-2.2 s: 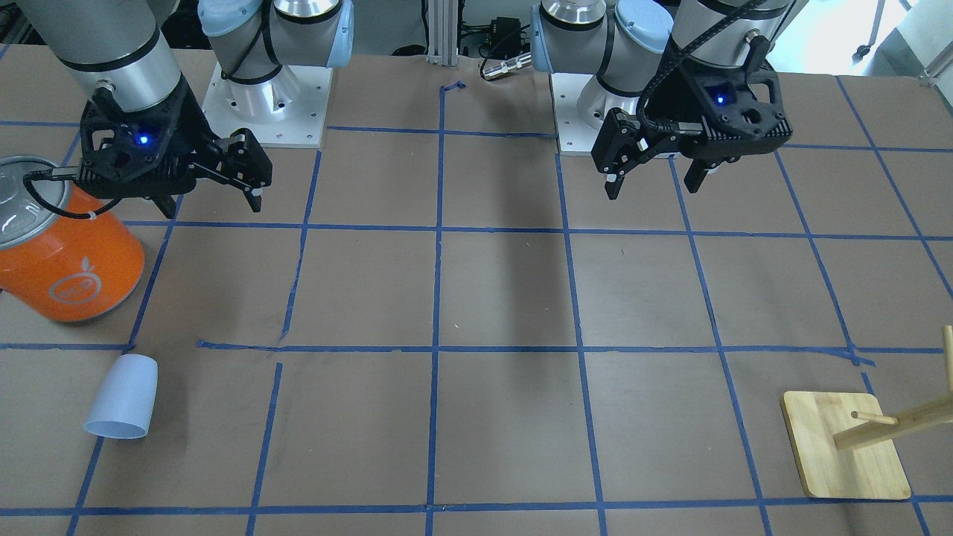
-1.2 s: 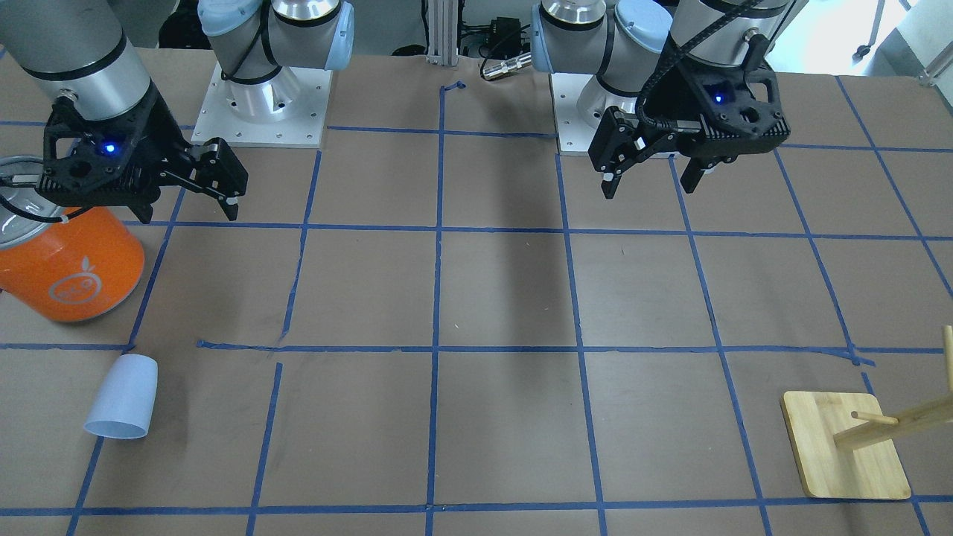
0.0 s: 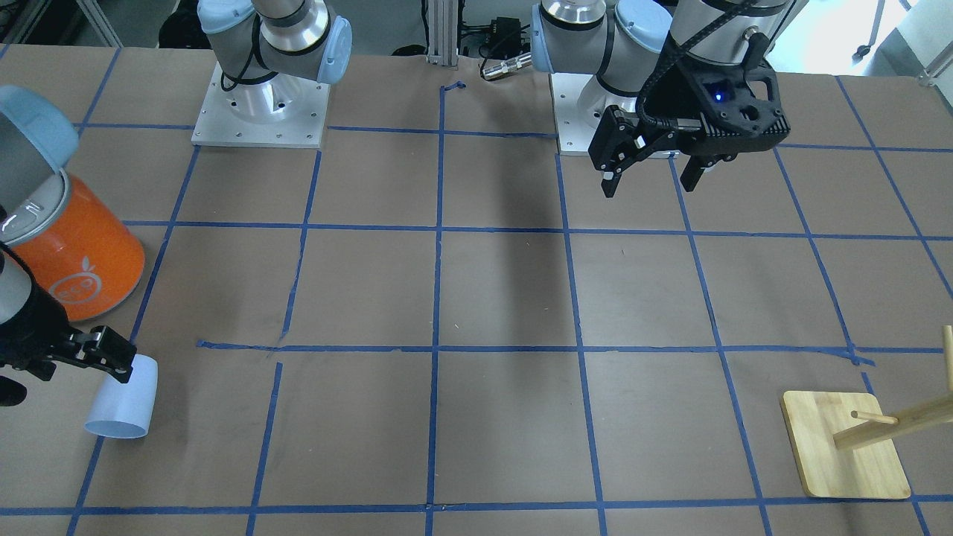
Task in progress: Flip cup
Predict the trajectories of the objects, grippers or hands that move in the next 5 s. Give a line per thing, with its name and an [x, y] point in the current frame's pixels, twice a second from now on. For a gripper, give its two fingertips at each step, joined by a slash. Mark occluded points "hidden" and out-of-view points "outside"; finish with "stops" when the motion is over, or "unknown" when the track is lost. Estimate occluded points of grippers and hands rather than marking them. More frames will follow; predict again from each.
light blue cup: [124, 398] [124, 398] [124, 398] [124, 398] [124, 398] [124, 398] [122, 397] [121, 396] [169, 399] [234, 400] [327, 382]
robot's right gripper: [125, 375]/[54, 373] [143, 407]/[77, 409] [152, 411]/[89, 413] [152, 413]/[91, 414] [155, 414]/[94, 418] [154, 415]/[92, 424] [154, 415]/[107, 422] [140, 416]/[120, 419] [151, 411]/[131, 417] [253, 401]/[235, 413] [357, 382]/[346, 399]

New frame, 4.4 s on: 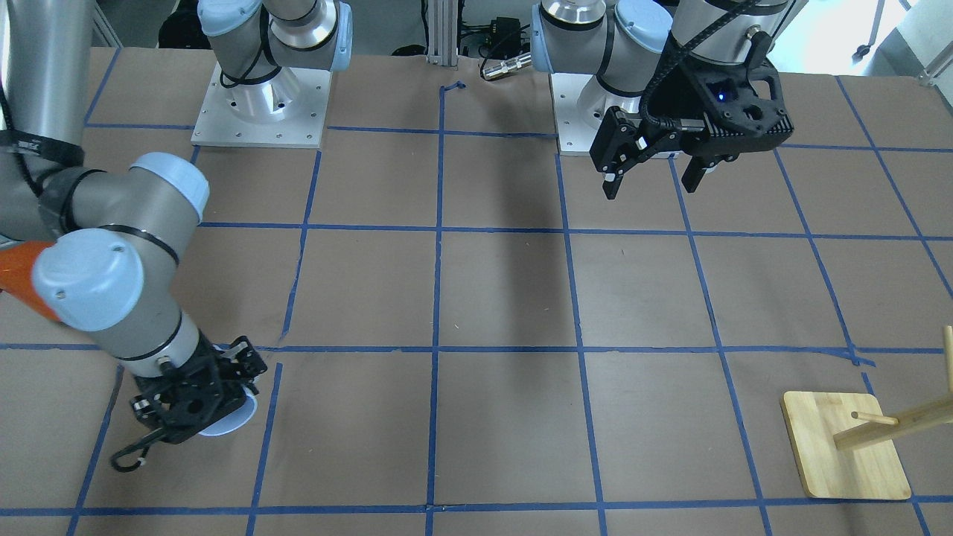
light blue cup: [222, 402] [316, 384] [396, 369] [447, 358] [456, 355] [462, 353] stops
robot's left gripper: [683, 189]/[611, 195] [683, 189]/[611, 195] [683, 189]/[612, 196] [683, 189]/[612, 196] [683, 189]/[611, 196] [683, 189]/[611, 196] [684, 189]/[612, 196] [687, 190]/[615, 197] [662, 226]/[595, 228] [625, 291]/[567, 293] [567, 332]/[517, 329]
robot's right gripper: [238, 403]/[219, 414] [346, 384]/[334, 400] [431, 364]/[429, 381] [469, 351]/[472, 366] [473, 350]/[475, 365] [482, 346]/[484, 361] [482, 332]/[488, 378] [475, 328]/[479, 378] [398, 311]/[381, 368] [252, 292]/[194, 345] [209, 241]/[130, 271]

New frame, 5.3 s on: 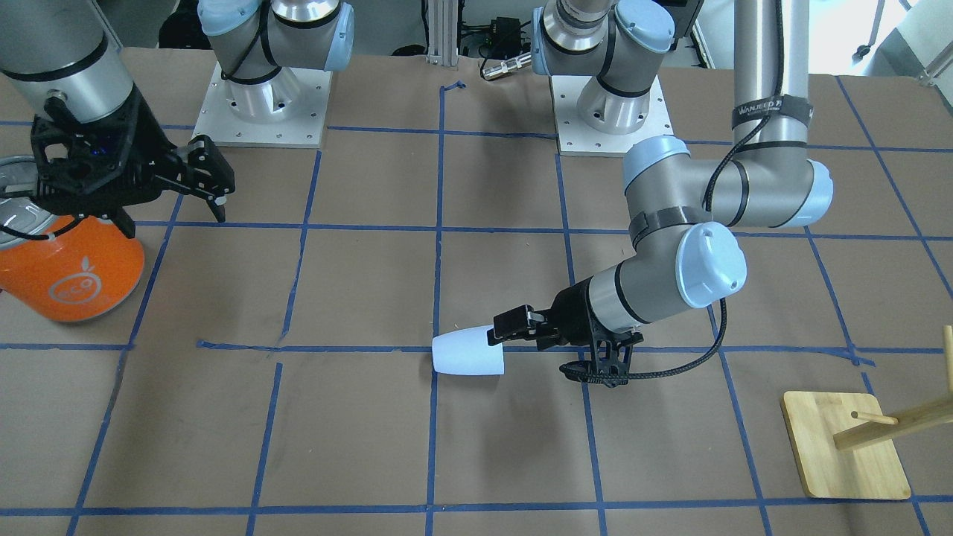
light blue cup: [469, 351] [469, 351] [469, 351] [484, 371] [503, 396] [541, 413] [627, 409] [666, 410] stops
robot's left gripper: [532, 343]/[487, 338] [506, 338]/[466, 334] [500, 342]/[466, 339] [474, 345]/[463, 343] [456, 357]/[453, 357] [526, 405]/[522, 405] [613, 399]/[609, 399] [660, 409]/[656, 409] [659, 409]/[656, 409] [655, 406]/[652, 407] [665, 404]/[640, 406]
robot's right gripper: [221, 218]/[139, 231] [258, 200]/[178, 199] [278, 197]/[201, 193] [283, 197]/[207, 194] [285, 199]/[210, 196] [284, 199]/[210, 196] [284, 200]/[209, 196] [283, 200]/[209, 196] [282, 201]/[207, 197] [279, 201]/[204, 196] [276, 206]/[199, 202]

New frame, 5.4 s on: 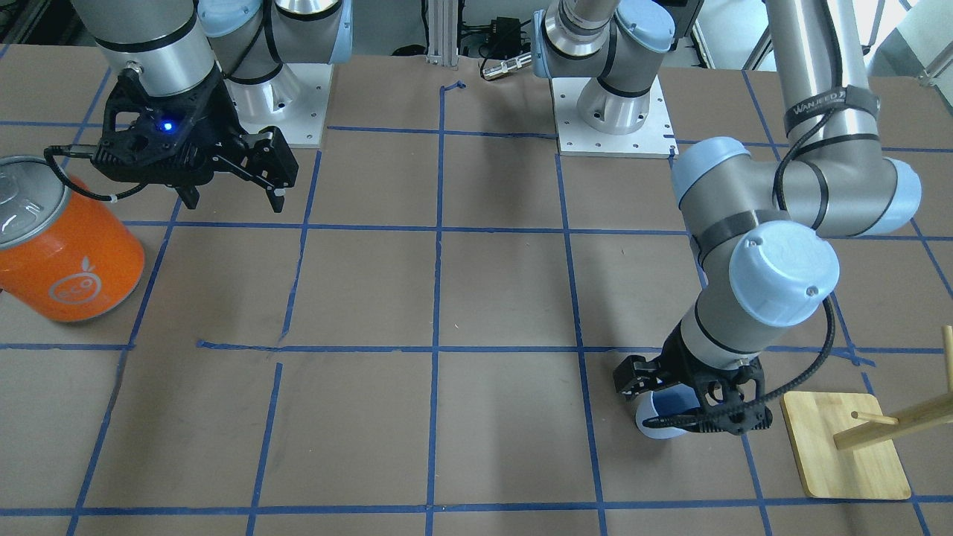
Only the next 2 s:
robot's left gripper: [688, 392]/[629, 395] [679, 316]/[606, 315] [637, 231]/[563, 224] [634, 204]/[562, 197] [637, 197]/[564, 190]
robot's right gripper: [276, 207]/[199, 204] [269, 201]/[188, 209] [266, 196]/[185, 198] [262, 192]/[181, 192] [262, 190]/[181, 189]

